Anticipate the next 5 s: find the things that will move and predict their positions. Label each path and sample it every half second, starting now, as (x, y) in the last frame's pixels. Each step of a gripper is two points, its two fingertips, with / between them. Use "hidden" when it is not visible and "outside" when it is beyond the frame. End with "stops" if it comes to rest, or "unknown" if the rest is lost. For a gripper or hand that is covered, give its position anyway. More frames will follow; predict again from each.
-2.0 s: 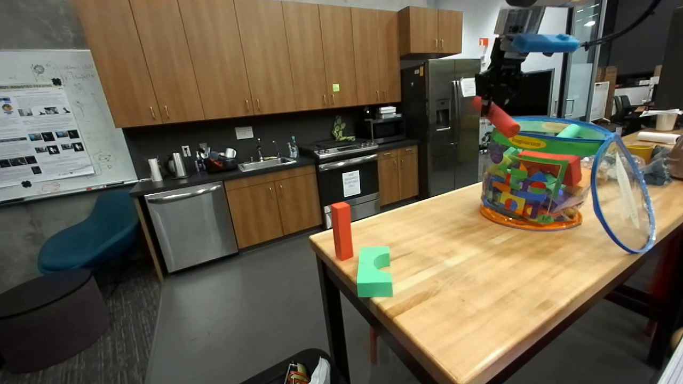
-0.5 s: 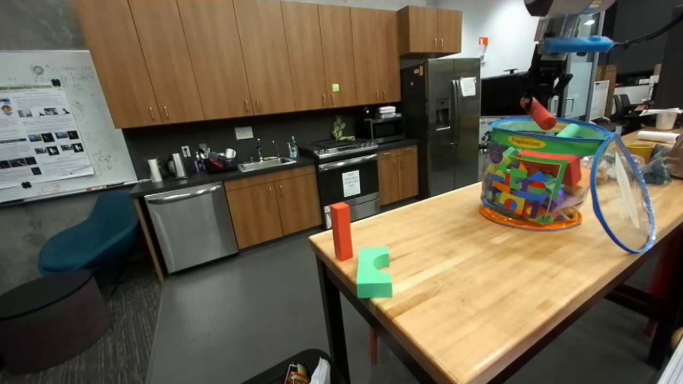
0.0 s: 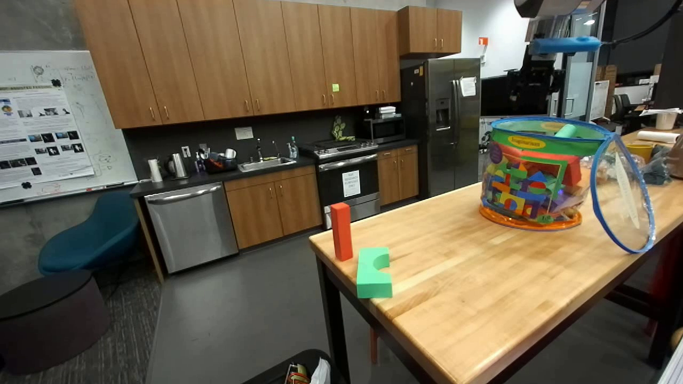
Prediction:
gripper: (539, 109)/(515, 109) (522, 99)/(492, 100) (484, 102)/(458, 103) (455, 120)/(431, 122) (432, 146)/(411, 149) (413, 164)/(392, 168) (396, 177)/(374, 181) (374, 189)/(350, 193) (357, 193)/(332, 196) (347, 202)/(321, 206) (348, 214)/(325, 218)

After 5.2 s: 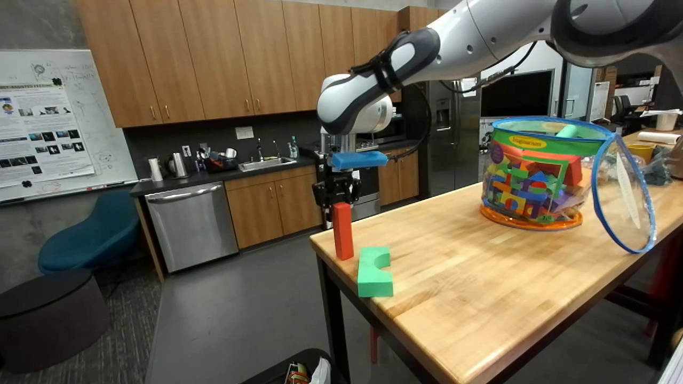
red rectangular block: (343, 231) (346, 221) (359, 202) (384, 182) (415, 166) (447, 146) (477, 118) (496, 95) (515, 86) (530, 98) (527, 111)
gripper: (347, 217)/(330, 221) (347, 210)/(336, 213) (360, 189)/(348, 192) (387, 169)/(375, 171) (420, 155)/(408, 156) (457, 135)/(444, 136) (485, 107)/(472, 106) (502, 81)/(489, 80) (528, 71)/(513, 71) (541, 89)/(525, 89) (536, 100)/(521, 100)

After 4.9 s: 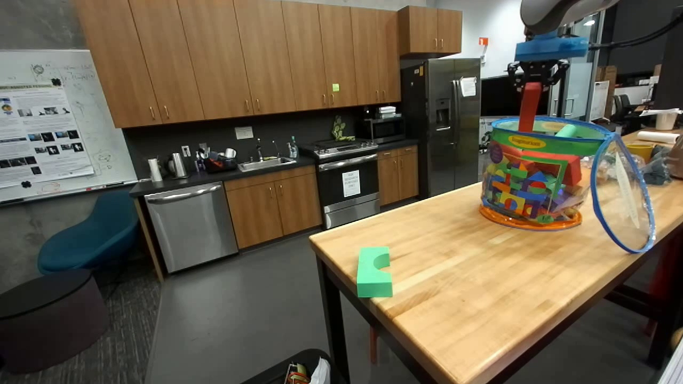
red rectangular block: (528, 110) (525, 116) (527, 135) hidden hidden hidden hidden hidden hidden hidden hidden
gripper: (538, 99)/(522, 99) (535, 102)/(519, 103) (532, 100)/(502, 101) (504, 100)/(472, 101) (462, 116)/(433, 115) (445, 145)/(418, 145) (438, 174)/(412, 177) (425, 199)/(396, 203) (402, 221)/(369, 223) (386, 242)/(350, 244) (386, 256)/(350, 257)

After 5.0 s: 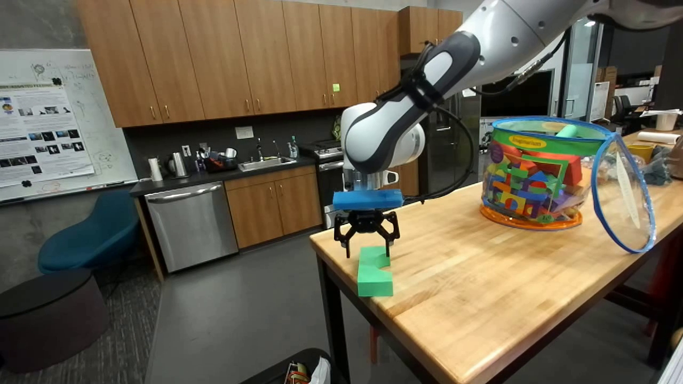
green arch block: (374, 272) (374, 272) (374, 261) (381, 245) (402, 217) (430, 197) (454, 170) (475, 140) (495, 116) (522, 110) (543, 118)
gripper: (386, 256)/(350, 257) (385, 268)/(354, 269) (375, 268)/(360, 269) (378, 243)/(363, 244) (399, 215)/(385, 217) (430, 197)/(419, 199) (454, 171)/(443, 172) (475, 141)/(463, 142) (493, 114)/(481, 114) (521, 107)/(507, 107) (540, 117)/(525, 116)

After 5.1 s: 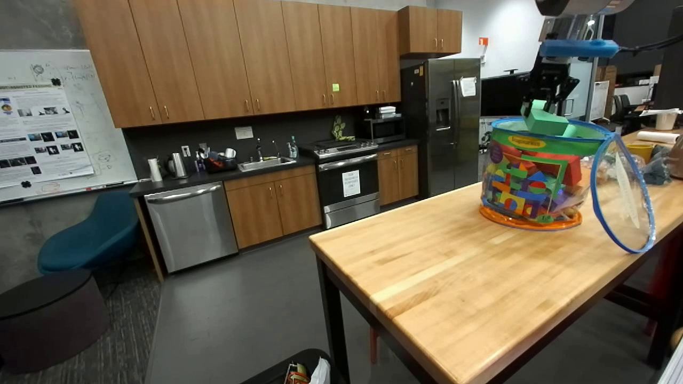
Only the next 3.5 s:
green arch block: (545, 119) (553, 123) (553, 134) stops
gripper: (542, 118)/(527, 117) (553, 122)/(538, 121) (557, 124)/(531, 121) (544, 119)/(509, 117) (514, 114)/(483, 112) (491, 119)/(461, 119) (477, 143)/(448, 145) (487, 173)/(458, 176)

